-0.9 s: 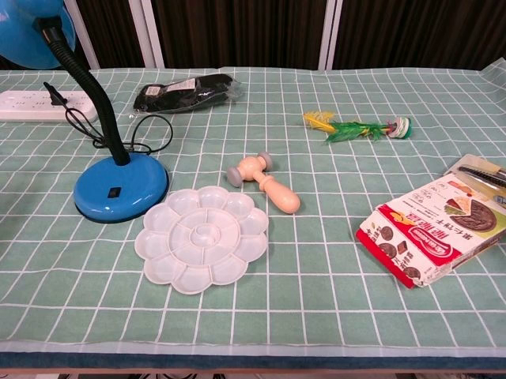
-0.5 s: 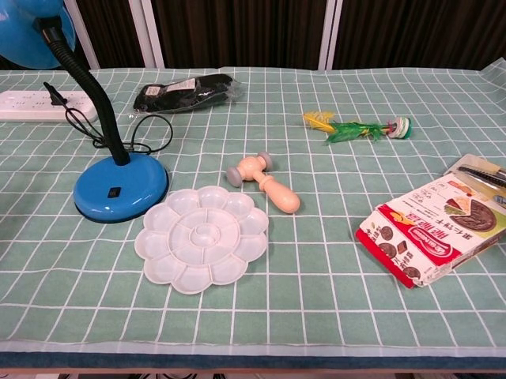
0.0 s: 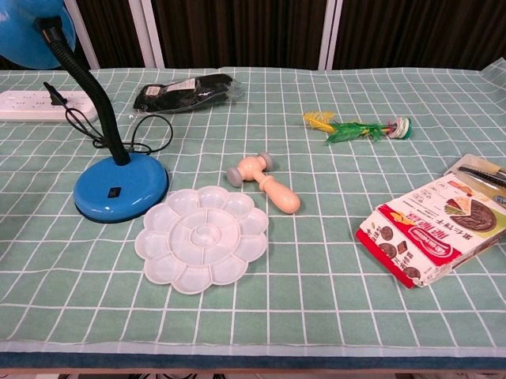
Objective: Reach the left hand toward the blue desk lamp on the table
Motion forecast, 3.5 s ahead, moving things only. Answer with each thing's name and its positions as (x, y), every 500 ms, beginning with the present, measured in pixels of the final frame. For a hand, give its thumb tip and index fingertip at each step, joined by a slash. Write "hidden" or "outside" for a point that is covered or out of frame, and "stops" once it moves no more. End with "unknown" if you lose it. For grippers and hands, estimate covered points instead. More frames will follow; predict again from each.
left robot hand: outside outside (35, 204)/(82, 167) (62, 213)/(106, 184) (70, 215)/(113, 191) (72, 215)/(115, 193) (45, 178)/(84, 154) outside

